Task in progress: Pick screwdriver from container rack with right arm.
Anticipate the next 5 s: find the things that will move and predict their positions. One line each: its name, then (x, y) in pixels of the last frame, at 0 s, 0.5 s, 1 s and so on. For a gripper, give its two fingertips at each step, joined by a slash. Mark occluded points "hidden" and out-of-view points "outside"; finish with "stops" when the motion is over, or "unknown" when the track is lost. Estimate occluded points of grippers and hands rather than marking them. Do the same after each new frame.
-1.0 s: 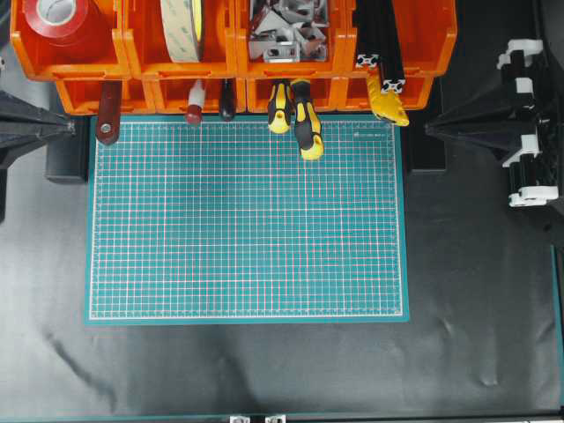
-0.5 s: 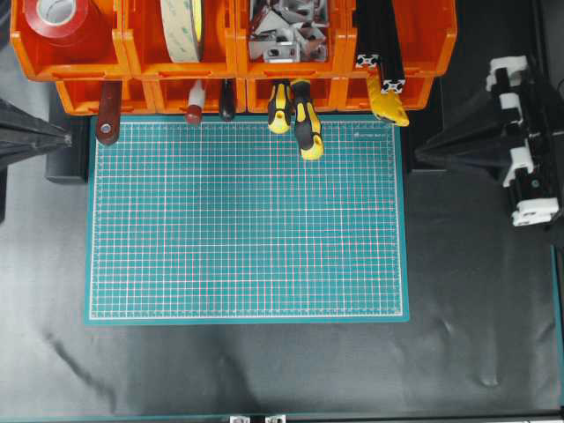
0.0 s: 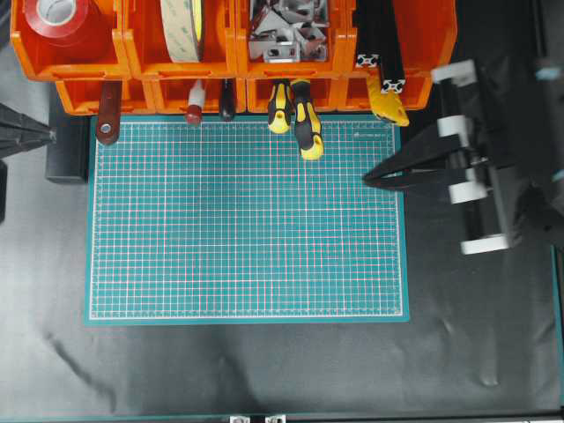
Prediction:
large yellow and black screwdriver: (301, 88) (301, 88) (301, 88) (301, 88) (301, 88) (301, 88) (302, 88) (305, 89) (317, 102) (323, 140) (294, 193)
robot's left gripper: (51, 126)/(50, 134) (50, 130)/(49, 138) (51, 131)/(49, 140) (59, 134)/(57, 143) (61, 136)/(60, 144) (61, 136)/(60, 145) (54, 134)/(53, 143) (49, 134)/(48, 143) (41, 135)/(40, 144) (38, 136)/(37, 144) (28, 133)/(27, 141)
robot's right gripper: (370, 184)/(367, 172) (323, 191)/(321, 181) (329, 217)/(329, 209) (328, 239)/(323, 193) (312, 214)/(303, 173) (299, 177)/(290, 134) (298, 170)/(290, 135) (298, 161)/(295, 135) (301, 175)/(300, 150) (325, 231)/(322, 210) (334, 333)/(325, 325)

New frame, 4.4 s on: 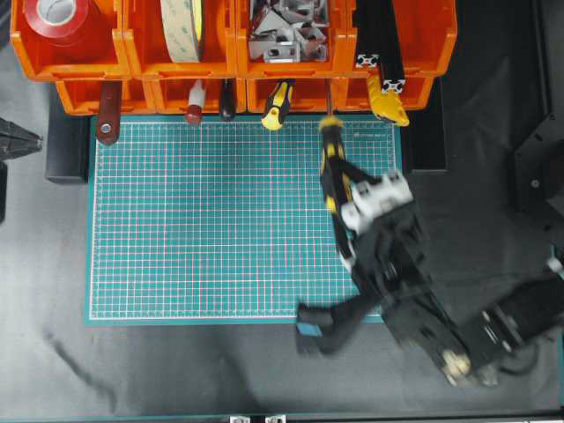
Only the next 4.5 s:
large yellow and black screwdriver: (330, 126) (302, 179) (273, 233) (248, 249) (239, 225) (244, 223) (243, 221) (208, 232) (196, 236) (196, 236)
robot's left gripper: (38, 135)/(37, 143) (37, 136)/(36, 145) outside outside outside outside outside (1, 119)/outside (4, 121)/(2, 129) (9, 124)/(7, 132)
robot's right gripper: (317, 201)/(315, 178) (339, 314)/(332, 303) (309, 360)/(296, 354) (272, 302)/(253, 291) (266, 284)/(247, 271) (268, 287)/(249, 274) (287, 278)/(256, 251) (287, 287)/(255, 255) (285, 289)/(272, 236) (317, 288)/(312, 219)

